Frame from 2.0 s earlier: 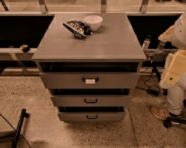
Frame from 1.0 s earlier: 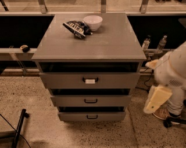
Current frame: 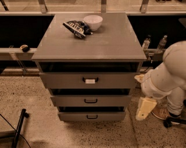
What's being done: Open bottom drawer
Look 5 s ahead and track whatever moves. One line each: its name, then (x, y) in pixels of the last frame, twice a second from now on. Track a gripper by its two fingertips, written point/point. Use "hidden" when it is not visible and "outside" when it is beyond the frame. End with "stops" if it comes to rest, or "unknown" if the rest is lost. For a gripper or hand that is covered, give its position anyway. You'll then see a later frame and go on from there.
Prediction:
white robot gripper with yellow fingers: (135, 77)/(138, 119) (129, 83)/(132, 121) (127, 86)/(130, 123) (123, 96)/(126, 130) (121, 106)/(124, 138) (118, 107)/(121, 138) (116, 110)/(120, 138) (113, 113)/(117, 141) (112, 112)/(116, 139) (109, 111)/(113, 135) (108, 110)/(112, 133)

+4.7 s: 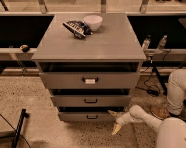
gray drawer with black handle: (92, 113) (92, 113) (92, 113) (92, 114) (92, 114) (92, 115) (92, 117) (92, 119) stops
white robot gripper with yellow fingers: (108, 111)/(112, 134) (108, 109)/(112, 132) (108, 109)/(111, 131) (108, 110)/(110, 130) (108, 111)/(109, 128) (107, 113)/(109, 132) (106, 116)/(108, 135) (105, 117)/(109, 139) (105, 115)/(110, 140) (105, 115)/(109, 139) (103, 119)/(106, 137)

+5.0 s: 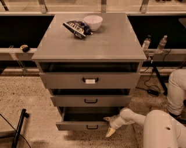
gray drawer with black handle: (92, 119) (92, 120) (92, 122) (92, 125) (92, 126) (92, 127) stops
white robot gripper with yellow fingers: (103, 119)/(106, 137) (102, 122)/(105, 137) (102, 126)/(106, 141) (103, 131)/(107, 146) (105, 134)/(109, 147) (106, 136)/(111, 147) (106, 136)/(112, 147) (107, 134)/(113, 147) (107, 133)/(113, 147) (107, 133)/(112, 147) (106, 135)/(111, 147)

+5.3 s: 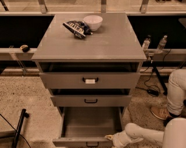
white robot gripper with yellow fingers: (105, 137)/(110, 147) (104, 138)/(109, 147) (103, 139)/(108, 147) (102, 139)/(108, 147) (102, 139)/(108, 147) (101, 134)/(108, 147) (99, 134)/(107, 147) (100, 137)/(106, 147) (99, 138)/(105, 147) (100, 138)/(105, 147) (101, 134)/(108, 147)

